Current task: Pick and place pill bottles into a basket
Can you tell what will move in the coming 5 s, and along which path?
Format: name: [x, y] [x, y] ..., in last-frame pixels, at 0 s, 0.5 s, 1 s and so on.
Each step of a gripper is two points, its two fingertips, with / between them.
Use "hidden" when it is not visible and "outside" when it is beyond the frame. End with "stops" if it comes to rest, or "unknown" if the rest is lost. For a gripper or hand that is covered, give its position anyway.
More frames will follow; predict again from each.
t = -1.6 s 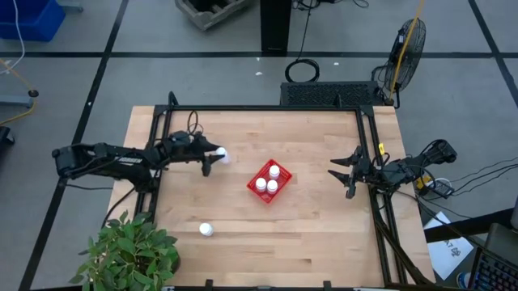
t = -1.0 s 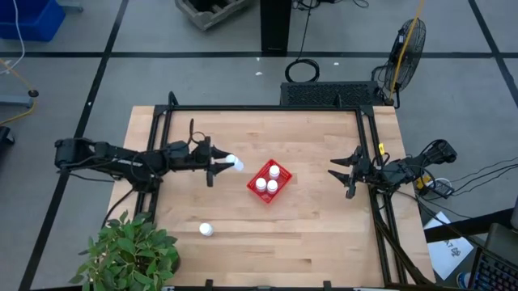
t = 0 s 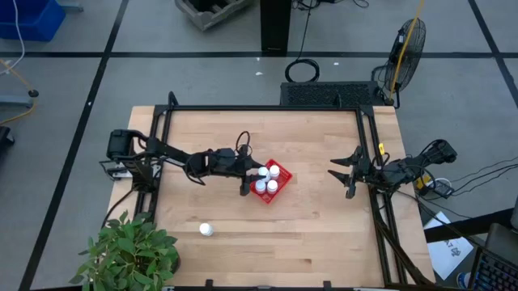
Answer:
robot's left gripper: [265, 167]/[266, 176] [264, 169]/[265, 179] [265, 171]/[265, 181] [264, 170]/[264, 178] [261, 177]/[261, 180] [239, 179]/[239, 179] [213, 215]/[212, 215] [214, 222]/[211, 225] [216, 220]/[203, 237] stops

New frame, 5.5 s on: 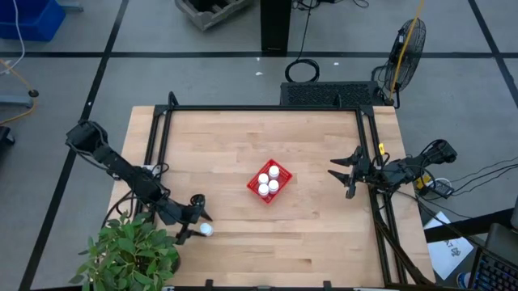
white pill bottle: [206, 230] [209, 224] [224, 209] [238, 189] [244, 183] [250, 178] [262, 174] [274, 170] [279, 171] [279, 175] [279, 177]
robot's left gripper: [213, 222]/[206, 237] [214, 221]/[211, 230] [227, 204]/[225, 213] [239, 183]/[238, 193] [245, 176]/[243, 186] [251, 170]/[250, 181] [279, 170]/[278, 180] [284, 164]/[284, 173] [283, 166]/[283, 176] [282, 170]/[281, 179] [283, 170]/[282, 181]

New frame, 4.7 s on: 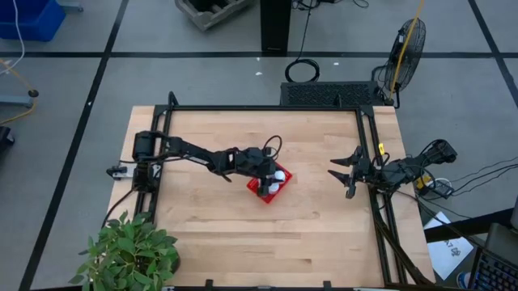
robot's left gripper: [283, 172]/[282, 180] [283, 169]/[282, 182] [279, 160]/[279, 170] [251, 175]/[251, 175] [221, 178]/[221, 178] [212, 171]/[212, 171] [204, 169]/[204, 169] [201, 166]/[201, 168] [202, 168]/[202, 169] [202, 165]/[202, 168] [201, 174]/[200, 177]

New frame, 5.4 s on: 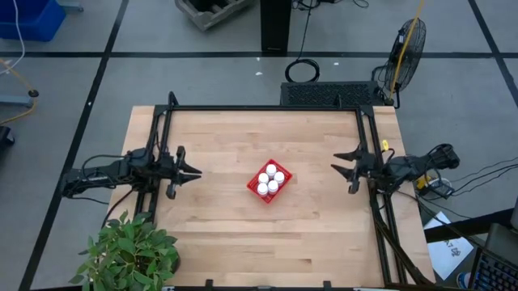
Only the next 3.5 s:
robot's right gripper: [331, 165]/[333, 156] [327, 169]/[328, 161] stops

